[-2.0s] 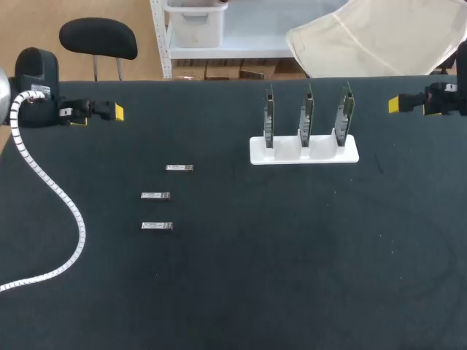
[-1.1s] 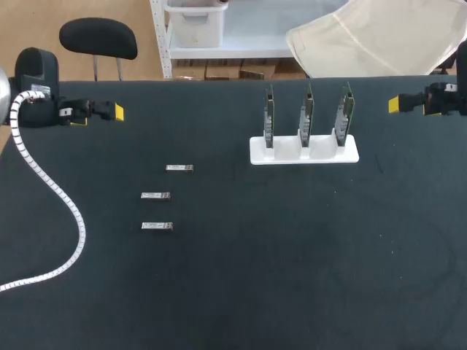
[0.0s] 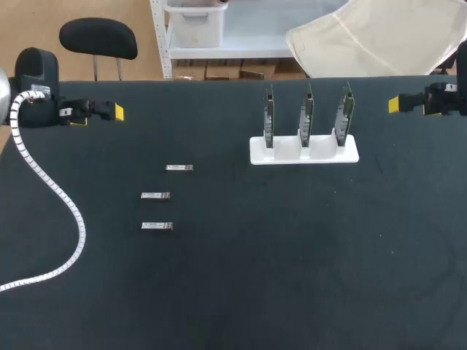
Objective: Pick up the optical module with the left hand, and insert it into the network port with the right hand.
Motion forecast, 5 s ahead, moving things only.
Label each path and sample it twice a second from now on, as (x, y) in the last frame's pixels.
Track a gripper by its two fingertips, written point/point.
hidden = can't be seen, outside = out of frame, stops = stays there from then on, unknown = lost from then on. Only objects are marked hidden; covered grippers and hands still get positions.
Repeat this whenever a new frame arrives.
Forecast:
robot's left gripper: (86, 120)/(120, 116) (87, 116)/(120, 125) (95, 109)/(119, 127) (96, 108)/(118, 130) (130, 106)/(140, 143) (142, 112)/(143, 149) (153, 125)/(152, 160) (155, 135)/(157, 170) (159, 138)/(161, 169) (167, 145)/(169, 176) (167, 148)/(170, 178)

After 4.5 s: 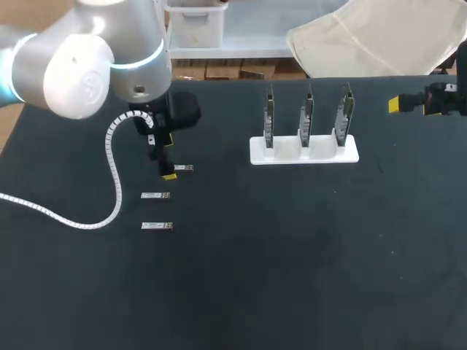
silver optical module: (180, 168) (180, 168) (180, 168) (180, 168) (180, 168) (180, 168) (180, 168) (180, 168) (179, 168) (179, 158) (181, 115)
robot's left gripper: (167, 145)/(169, 176) (167, 148)/(170, 178) (169, 151)/(170, 182) (169, 153)/(169, 184) (168, 156)/(169, 186) (169, 155)/(169, 185) (171, 157)/(170, 188) (170, 158)/(170, 188) (169, 165)/(169, 179) (168, 165)/(169, 169) (174, 123)/(175, 127)

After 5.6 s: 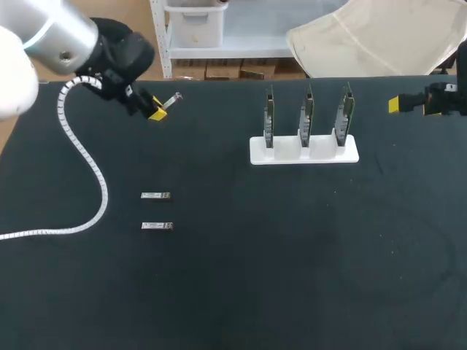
silver optical module: (170, 102) (202, 84) (233, 66) (251, 61) (259, 64) (264, 64) (269, 65) (272, 67) (273, 68) stops
robot's left gripper: (160, 111)/(161, 115) (187, 89)/(188, 94) (230, 69)/(231, 74) (246, 69)/(246, 73) (255, 75)/(255, 79) (260, 74)/(261, 78) (268, 78)/(268, 81) (271, 78)/(271, 82) (271, 80)/(271, 83) stops

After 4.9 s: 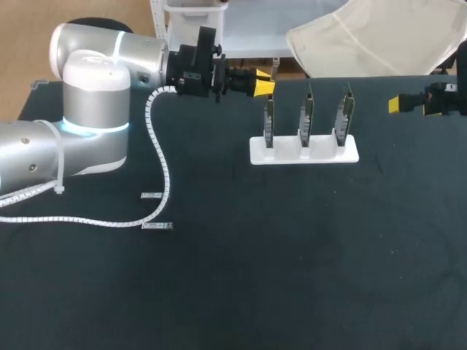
robot's right gripper: (392, 108)/(424, 111) (392, 108)/(424, 111) (393, 102)/(425, 102) (379, 71)/(406, 60) (375, 66)/(395, 58) (354, 68)/(367, 55) (335, 77)/(333, 56) (311, 73)/(305, 50) (295, 74)/(293, 51) (282, 75)/(281, 51) (275, 77)/(274, 52)

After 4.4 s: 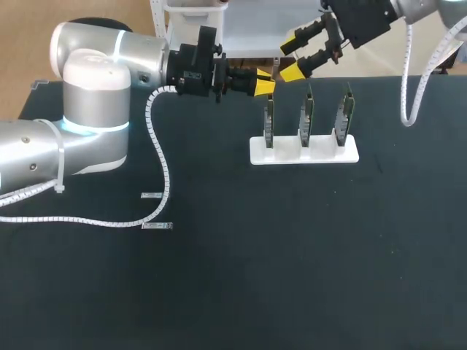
robot's left gripper: (273, 82)/(273, 85) (273, 82)/(273, 85) (273, 82)/(273, 85) (273, 82)/(273, 85) (273, 82)/(274, 85) (273, 76)/(273, 91) (271, 68)/(271, 95) (254, 71)/(256, 99) (248, 91)/(252, 118) stops
robot's right gripper: (283, 75)/(282, 51) (276, 77)/(275, 52) (272, 77)/(270, 53) (271, 75)/(269, 56) (270, 67)/(270, 63) (271, 66)/(270, 62) (274, 66)/(274, 62) (278, 68)/(277, 64) stops

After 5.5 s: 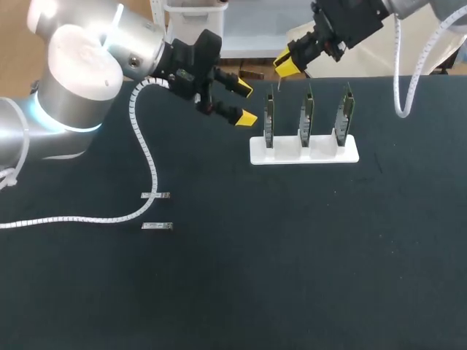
silver optical module: (281, 79) (277, 81) (273, 84) (271, 86) (270, 87) stops
robot's right gripper: (278, 71)/(277, 66) (270, 75)/(269, 71) (266, 77)/(265, 72) (265, 79)/(264, 74) stops

